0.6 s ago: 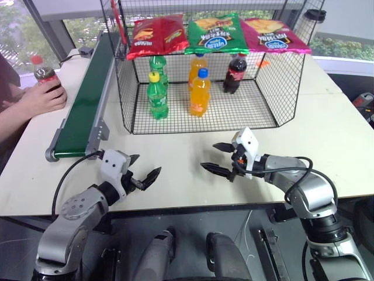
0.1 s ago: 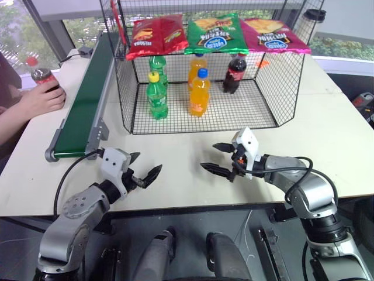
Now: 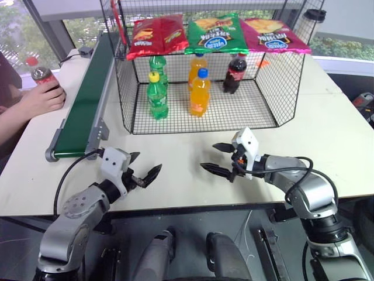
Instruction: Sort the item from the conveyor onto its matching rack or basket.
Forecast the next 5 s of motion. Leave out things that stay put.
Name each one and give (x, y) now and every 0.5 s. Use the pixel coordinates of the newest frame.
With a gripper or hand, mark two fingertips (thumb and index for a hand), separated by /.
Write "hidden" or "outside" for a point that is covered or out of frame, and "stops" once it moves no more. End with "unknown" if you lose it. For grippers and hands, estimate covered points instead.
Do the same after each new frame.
cola bottle with red cap: (46, 81) (67, 61) (89, 41) (99, 32) (93, 43) (86, 56) (78, 73) (68, 93) (59, 116) (61, 122) (108, 109)
left gripper: (140, 152)/(162, 164) (139, 151)/(161, 162) (138, 149)/(160, 160) (129, 146)/(153, 156) (93, 130)/(120, 138) (51, 128)/(83, 131) (39, 132)/(70, 129) (50, 134)/(80, 131) (55, 130)/(83, 128) (68, 128)/(92, 129) (113, 119)/(133, 125)
right gripper: (212, 145)/(200, 164) (212, 145)/(200, 164) (211, 145)/(199, 164) (210, 144)/(198, 164) (204, 140)/(194, 162) (196, 133)/(185, 158) (192, 131)/(181, 156) (193, 130)/(181, 155) (194, 130)/(182, 155) (195, 129)/(184, 153) (195, 119)/(184, 145)
hand on the left: (29, 91)/(22, 105) (34, 90)/(27, 105) (38, 89)/(32, 105) (41, 89)/(35, 106) (42, 89)/(36, 106) (41, 92)/(35, 108) (41, 93)/(35, 109) stops
hand on the right: (39, 85)/(58, 83) (59, 61)/(78, 60) (80, 37)/(98, 37) (92, 25)/(109, 25) outside outside outside outside (4, 154)/(10, 150) (4, 153)/(12, 149) (4, 154)/(13, 146)

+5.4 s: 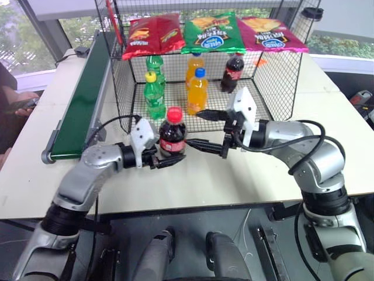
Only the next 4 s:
cola bottle with red cap: (173, 135) (190, 138) (195, 137) (198, 140) (213, 114) (224, 106) (236, 98) stops
left gripper: (176, 141)/(186, 156) (190, 143)/(202, 157) (193, 143)/(206, 157) (193, 135)/(210, 157) (169, 133)/(185, 153) (165, 134)/(185, 149) (161, 135)/(184, 145) stops
right gripper: (195, 114)/(184, 141) (191, 111)/(179, 137) (186, 113)/(182, 126) (189, 117)/(182, 129) (213, 90)/(203, 95) (227, 82)/(218, 87) (241, 74)/(233, 78) (243, 72)/(226, 76) (249, 72)/(229, 76)

